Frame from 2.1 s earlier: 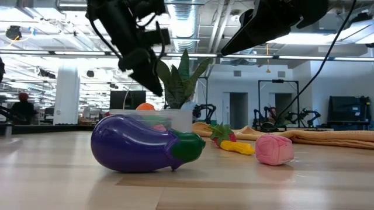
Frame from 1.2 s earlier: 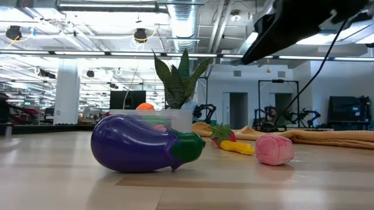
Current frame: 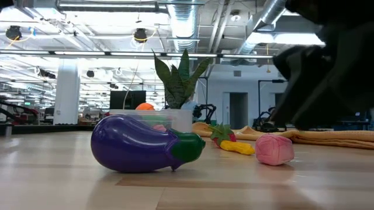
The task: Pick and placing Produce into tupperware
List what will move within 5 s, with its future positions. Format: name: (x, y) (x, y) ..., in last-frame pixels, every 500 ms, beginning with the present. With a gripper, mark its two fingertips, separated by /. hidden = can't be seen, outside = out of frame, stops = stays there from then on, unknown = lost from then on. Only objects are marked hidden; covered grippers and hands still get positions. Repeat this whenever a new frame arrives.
pink plush toy: (274, 149) (272, 149) (271, 149) (270, 149) (270, 149) (270, 149) (269, 149) (267, 148) (252, 121) (221, 63) (200, 50)
robot's right gripper: (294, 123)/(275, 120) (286, 133)/(272, 130) (286, 140)/(265, 134) (276, 138)/(258, 134) (275, 136)/(256, 134) (268, 155)/(249, 148) (270, 163)/(251, 154) (265, 161)/(256, 157) (238, 142)/(230, 138) (215, 65)/(211, 65) (189, 59)/(189, 58)

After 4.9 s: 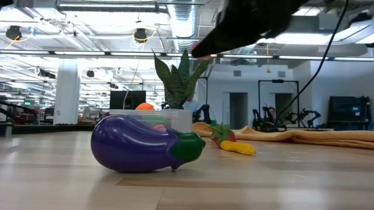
pink plush toy: (203, 50) (188, 50) (179, 54) (171, 72) (171, 77) (168, 87) (167, 98) (166, 122) stops
robot's left gripper: outside outside (71, 11)/(53, 6) (85, 24)/(74, 21) (86, 28)/(76, 26) (86, 30)/(75, 28) (86, 30)/(75, 29) (86, 30)/(75, 29) (79, 40)/(62, 34) (92, 54)/(63, 50) (137, 62)/(100, 54)
robot's right gripper: (193, 55)/(193, 55) (177, 54)/(180, 55) (165, 57)/(169, 59) (161, 74)/(165, 76) (162, 78)/(167, 80) (156, 92)/(162, 94) (155, 95)/(159, 97) (151, 94)/(160, 98) (158, 74)/(164, 77) (206, 93)/(206, 92) (253, 94)/(251, 90)

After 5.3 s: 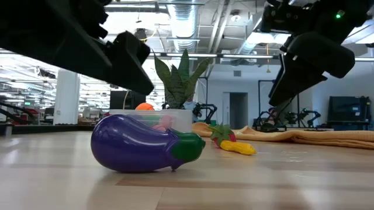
purple toy eggplant: (145, 145) (145, 145) (145, 145) (145, 145) (145, 145) (145, 145) (159, 149) (160, 157) (167, 159) (172, 158) (176, 156)
robot's left gripper: (151, 89)/(111, 76) (154, 82)/(119, 55) (145, 84)/(113, 58) (123, 100)/(101, 87) (122, 126)/(92, 117) (127, 119)/(99, 110) (138, 137)/(104, 141) (147, 157)/(103, 179) (168, 156)/(128, 177) (179, 150)/(145, 167) (176, 152)/(151, 164)

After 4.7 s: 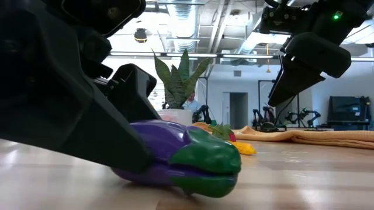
purple toy eggplant: (173, 157) (177, 156) (183, 147) (182, 86) (162, 73) (156, 94) (154, 100) (151, 105) (149, 108) stops
robot's left gripper: (178, 151)/(147, 166) (175, 152)/(152, 164) (182, 145)/(164, 156) (185, 79)/(178, 81) (155, 70)/(154, 76) (152, 87)/(153, 94) (152, 95)/(153, 102) (152, 92)/(153, 100) (141, 73)/(143, 79) (109, 68)/(108, 74) (77, 49)/(75, 53)
robot's right gripper: (271, 105)/(271, 99) (271, 105)/(271, 99) (271, 105)/(271, 99) (271, 105)/(271, 99) (271, 105)/(271, 99) (271, 105)/(271, 99) (272, 107)/(272, 101) (272, 107)/(272, 101) (271, 107)/(271, 100) (268, 106)/(269, 100) (252, 107)/(251, 102)

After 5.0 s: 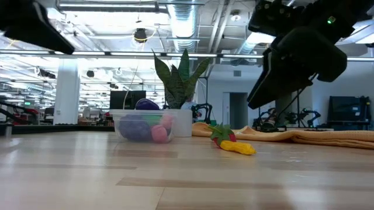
red plush strawberry with felt leaves: (222, 136) (222, 136) (222, 136) (222, 136) (221, 135) (221, 135) (222, 135) (222, 135) (222, 135) (219, 128) (203, 104)
robot's left gripper: (75, 49)/(73, 53) (66, 43)/(63, 44) stops
robot's right gripper: (251, 107)/(250, 101) (242, 115)/(239, 109) (235, 121)/(232, 118) (228, 144)/(226, 140) (220, 141)/(219, 138) (219, 140)/(217, 137) (218, 139)/(217, 137) (216, 136)/(214, 134) (216, 136)/(214, 134) (213, 127)/(212, 126) (196, 101)/(195, 100)

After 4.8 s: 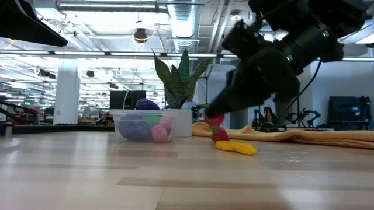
red plush strawberry with felt leaves: (214, 116) (186, 85) (170, 67) (168, 70) (167, 73) (156, 84) (156, 84) (156, 85) (154, 94) (153, 104) (153, 112)
robot's right gripper: (207, 114)/(206, 113) (180, 81)/(180, 80) (163, 63)/(164, 64) (163, 64)/(164, 64) (159, 67)/(161, 68) (149, 82)/(152, 81) (150, 81)/(152, 81) (149, 79)/(152, 79) (144, 90)/(147, 90) (144, 96)/(148, 95) (146, 92)/(151, 90)

